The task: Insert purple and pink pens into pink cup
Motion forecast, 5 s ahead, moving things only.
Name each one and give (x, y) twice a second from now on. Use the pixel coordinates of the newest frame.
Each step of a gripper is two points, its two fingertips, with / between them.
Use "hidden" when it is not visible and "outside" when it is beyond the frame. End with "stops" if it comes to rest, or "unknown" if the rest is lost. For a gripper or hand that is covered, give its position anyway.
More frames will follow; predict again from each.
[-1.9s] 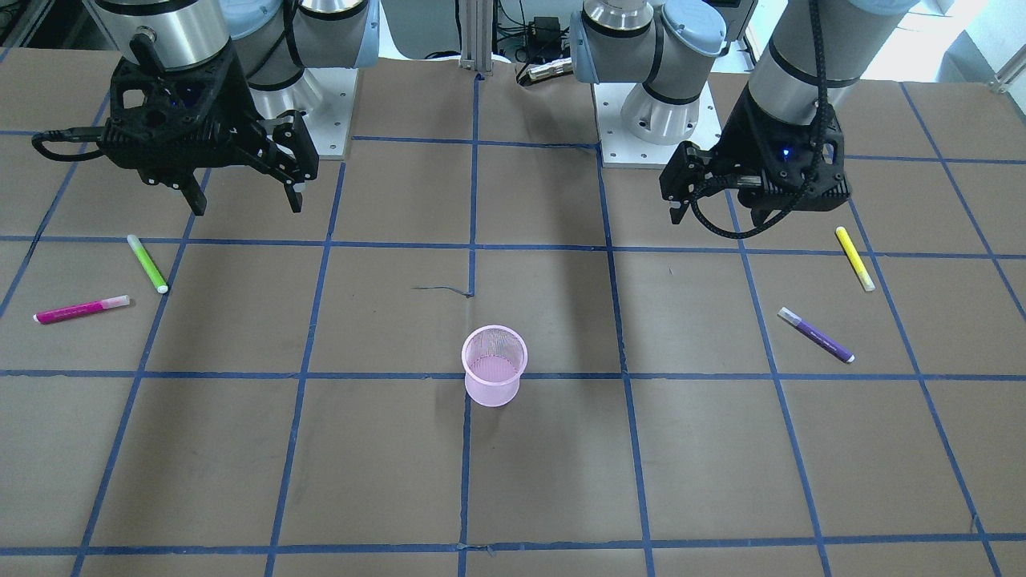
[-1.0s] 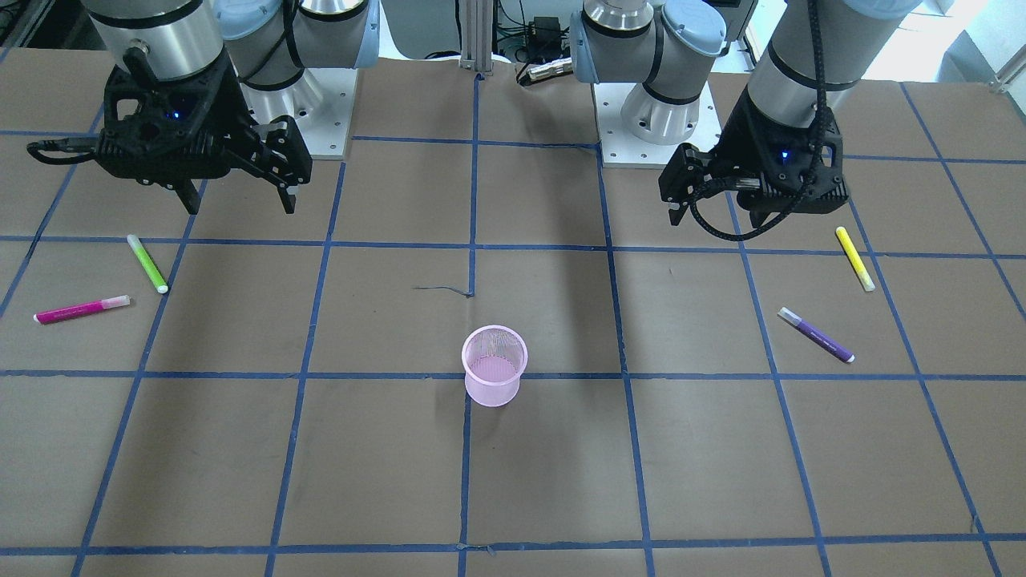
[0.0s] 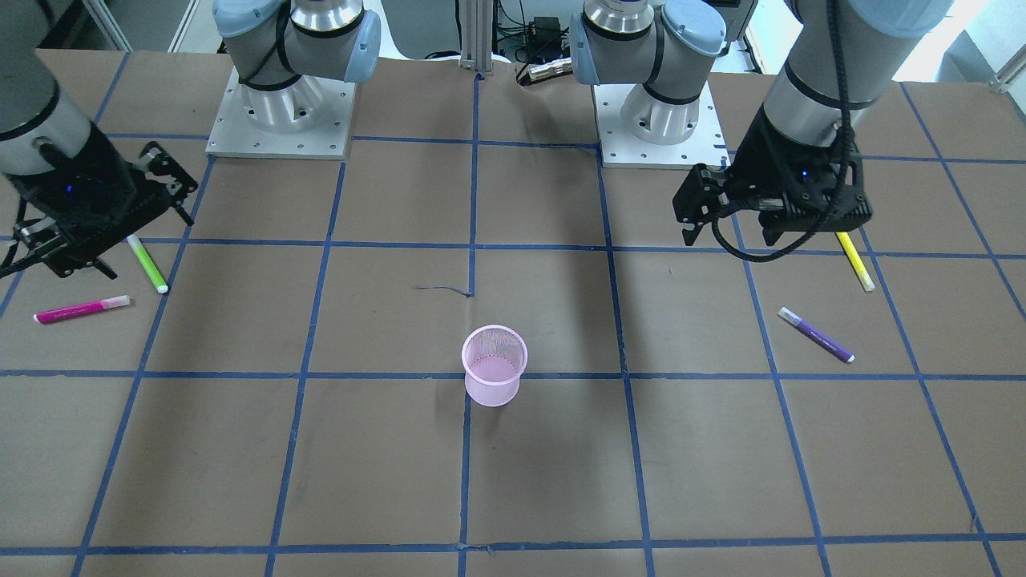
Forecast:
pink pen: (82, 309) (82, 309) (82, 309) (82, 309) (82, 309) (82, 310) (82, 311) (82, 312) (125, 316) (195, 322) (264, 328)
purple pen: (816, 335) (816, 335) (816, 335) (816, 335) (816, 335) (816, 335) (816, 335) (816, 335) (823, 336) (835, 338) (847, 340)
robot's left gripper: (760, 240)/(688, 239) (839, 264)/(777, 279) (872, 293)/(825, 316) (890, 307)/(851, 332) (888, 324)/(851, 349) (871, 333)/(837, 358) (859, 338)/(829, 360) (850, 342)/(826, 360) (843, 353)/(837, 358) (863, 364)/(857, 368) (875, 365)/(867, 370)
robot's right gripper: (189, 222)/(116, 268) (72, 251)/(20, 312) (18, 255)/outside (30, 271)/(26, 323) (37, 293)/(40, 340) (42, 302)/(44, 345) (47, 313)/(48, 337) (44, 319)/(43, 328) (22, 318)/(18, 328) (79, 317)/(74, 328) (228, 321)/(223, 333)

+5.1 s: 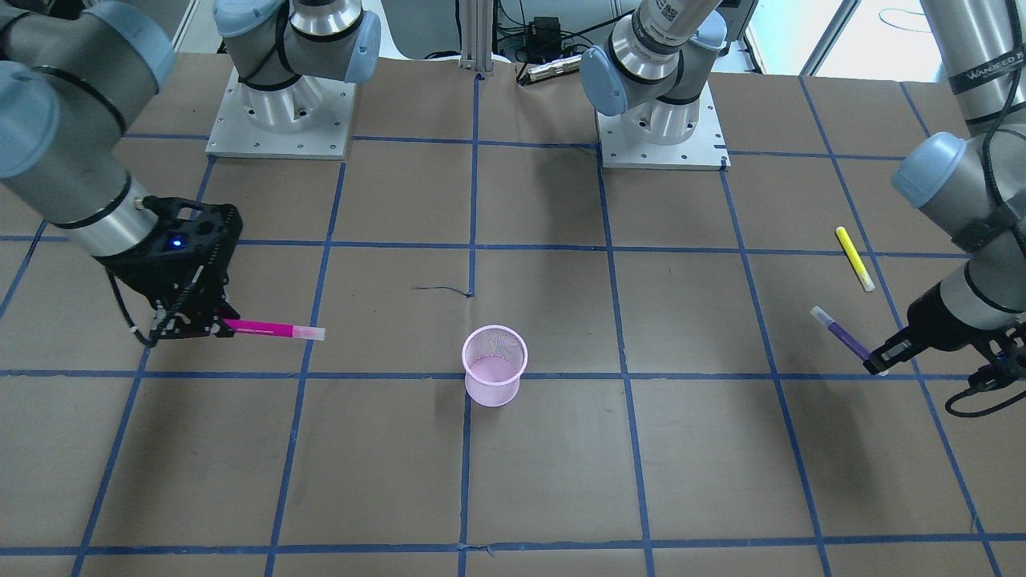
pink pen: (273, 329) (346, 331) (420, 332) (455, 340) (473, 356) (489, 370) stops
purple pen: (848, 340) (834, 340) (821, 341) (814, 341) (812, 347) (808, 353) (779, 360) (724, 370) (625, 372) (571, 370) (524, 368)
robot's left gripper: (875, 365)/(868, 369) (877, 364)/(869, 368) (850, 366)/(841, 371) (843, 367)/(834, 372) (842, 368)/(832, 373) (838, 378)/(829, 382) (811, 384)/(801, 389) (743, 400)/(733, 405) (650, 392)/(639, 397) (581, 381)/(569, 385) (546, 389)/(535, 393)
robot's right gripper: (242, 321)/(237, 333) (346, 315)/(344, 326) (393, 321)/(394, 331) (421, 330)/(424, 339) (434, 335)/(438, 344) (443, 334)/(447, 347) (434, 316)/(446, 358) (360, 304)/(348, 357) (271, 253)/(227, 301) (289, 237)/(205, 267) (301, 229)/(216, 229)

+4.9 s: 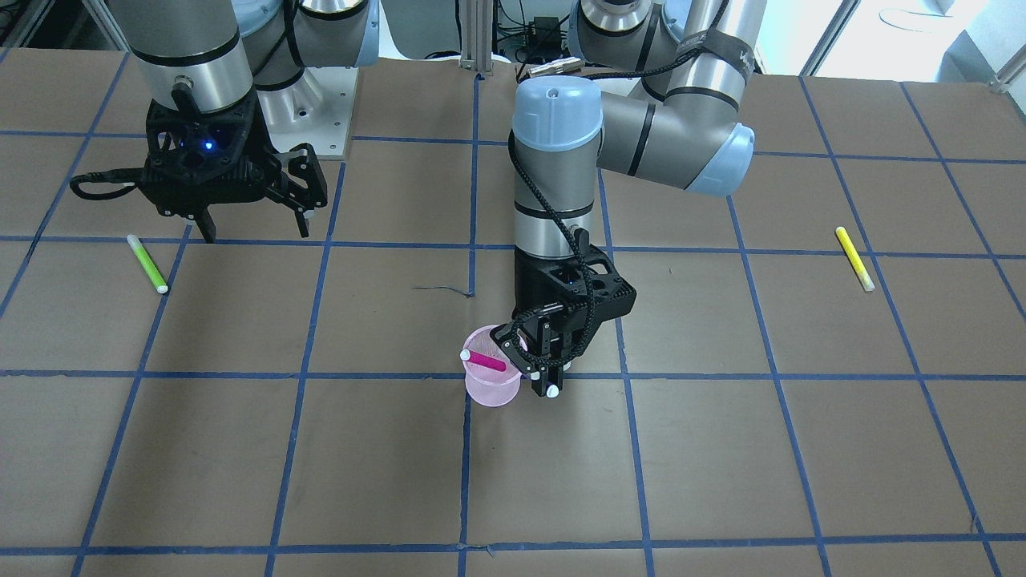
purple pen: (526, 369) (516, 367) (507, 365) stops
robot's left gripper: (551, 388)/(539, 392) (537, 386)/(525, 390) (531, 379)/(518, 384) (537, 372)/(506, 382) (559, 353)/(497, 373) (617, 340)/(550, 356) (688, 300)/(616, 308) (739, 262)/(667, 265) (744, 253)/(671, 253) (742, 241)/(669, 241) (741, 232)/(668, 231)
robot's right gripper: (300, 231)/(214, 236) (304, 218)/(222, 211) (302, 215)/(219, 210) (295, 216)/(210, 210) (297, 220)/(214, 215) (296, 222)/(213, 218) (293, 212)/(207, 207) stops

